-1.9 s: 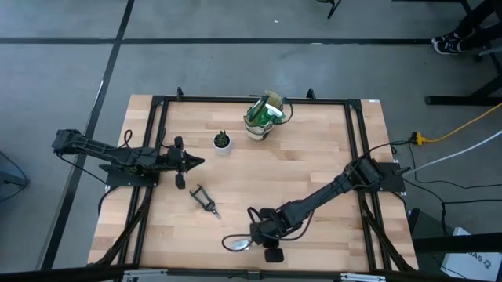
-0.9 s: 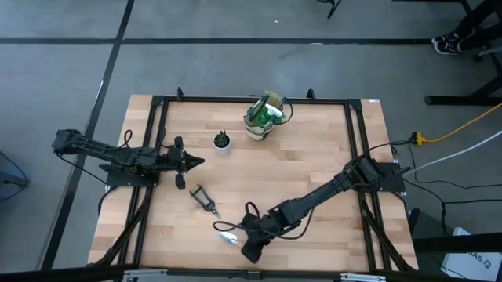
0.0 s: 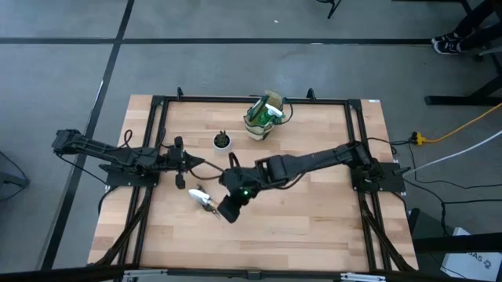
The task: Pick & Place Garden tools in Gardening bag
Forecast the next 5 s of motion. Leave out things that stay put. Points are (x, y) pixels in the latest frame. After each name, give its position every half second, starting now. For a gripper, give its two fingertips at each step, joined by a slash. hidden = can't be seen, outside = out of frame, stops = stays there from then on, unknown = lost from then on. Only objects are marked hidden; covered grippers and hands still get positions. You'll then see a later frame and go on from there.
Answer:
small trowel with wooden handle: (209, 202) (219, 190) (238, 167) (255, 149) (274, 132) (283, 130) (285, 142) (290, 149) hidden (291, 148) (292, 147)
robot's right gripper: (222, 210)/(223, 208) (235, 198)/(236, 196) (253, 175)/(254, 173) (269, 155)/(270, 153) (285, 136)/(286, 134) (287, 128)/(288, 127) (284, 130)/(284, 129) (284, 147)/(285, 146) (290, 161)/(297, 156) (282, 156)/(293, 150) (282, 145)/(294, 142)

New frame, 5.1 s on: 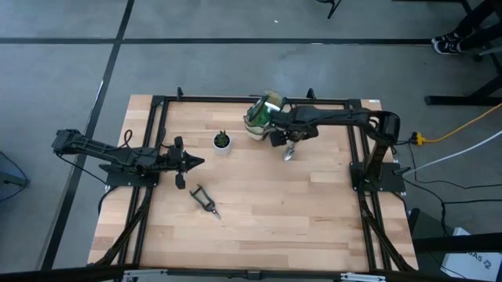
small trowel with wooden handle: (293, 146) (293, 146) (294, 146) (294, 145) (297, 151) (301, 155) (300, 151) (292, 127) (278, 86) (258, 93) (249, 102)
robot's right gripper: (285, 142)/(297, 139) (291, 138)/(303, 138) (295, 132)/(305, 135) (296, 139)/(307, 141) (298, 147)/(303, 147) (298, 150)/(301, 150) (295, 142)/(297, 142) (289, 120)/(291, 119) (274, 77)/(277, 76) (252, 82)/(254, 81) (246, 99)/(248, 97)

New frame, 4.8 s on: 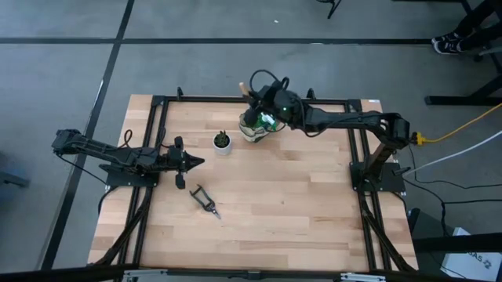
small trowel with wooden handle: (249, 99) (249, 106) (251, 114) (252, 118) hidden hidden hidden hidden (251, 119) stops
robot's left gripper: (204, 161)/(204, 161) (204, 161)/(204, 161) (204, 161)/(204, 161) (204, 161)/(204, 161) (204, 161)/(204, 161) (204, 161)/(204, 161) (204, 160)/(204, 160) (202, 155)/(202, 155) (201, 171)/(201, 171) (202, 182)/(202, 183) (200, 194)/(200, 194)
robot's right gripper: (244, 94)/(246, 93) (245, 102)/(247, 100) (245, 106)/(248, 103) (244, 108)/(247, 104) (237, 121)/(239, 117) (231, 150)/(232, 145) (232, 187)/(231, 182) (238, 217)/(238, 212) (244, 223)/(244, 218) (242, 216)/(244, 212) (245, 215)/(247, 210)

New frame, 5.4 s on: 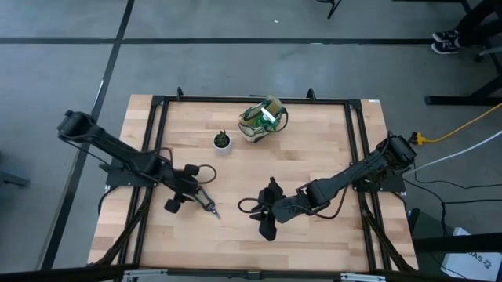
green-handled pruning shears: (205, 201) (205, 201) (205, 200) (208, 196) (217, 183) (220, 161) (217, 145) (217, 143) (218, 142) stops
robot's left gripper: (196, 193)/(193, 200) (199, 192)/(194, 200) (196, 197)/(195, 199) (200, 199)/(200, 199) (210, 186)/(210, 187) (214, 163)/(214, 164) (211, 151)/(212, 152) (214, 149)/(214, 150) (216, 146)/(216, 147) (216, 146)/(217, 148) (219, 148)/(221, 158)
robot's right gripper: (251, 216)/(252, 211) (252, 216)/(253, 211) (252, 216)/(253, 211) (251, 217)/(253, 211) (247, 213)/(248, 208) (240, 200)/(245, 194) (226, 168)/(232, 165) (224, 141)/(228, 140) (226, 138)/(227, 138) stops

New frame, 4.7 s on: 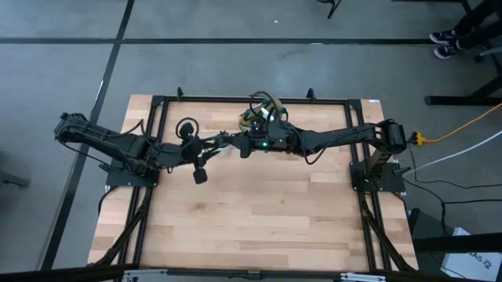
green-handled pruning shears: (219, 142) (224, 140) (242, 134) (267, 118) (280, 104) (281, 100) (271, 108) (268, 110) (266, 113) stops
robot's left gripper: (218, 145)/(219, 150) (219, 151)/(221, 161) (218, 150)/(221, 160) (218, 150)/(220, 160) (218, 149)/(220, 158) (216, 144)/(219, 153) (216, 137)/(219, 146) stops
robot's right gripper: (225, 137)/(225, 137) (230, 137)/(230, 137) (246, 132)/(246, 132) (268, 115)/(268, 115) (284, 99)/(284, 99) (289, 93)/(289, 93) (283, 100)/(283, 100) (279, 101)/(282, 100) (273, 109)/(278, 108) (270, 146)/(274, 142) (271, 177)/(273, 171)

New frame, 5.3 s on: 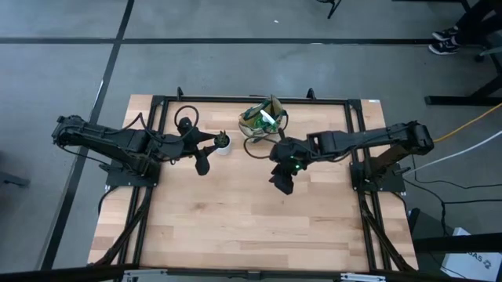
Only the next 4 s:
robot's left gripper: (215, 136)/(219, 144) (214, 136)/(218, 145) (213, 144)/(215, 154) (205, 153)/(204, 163) stops
robot's right gripper: (270, 181)/(272, 174) (274, 192)/(273, 184) (283, 196)/(278, 187) (289, 186)/(285, 176) (289, 180)/(286, 172) stops

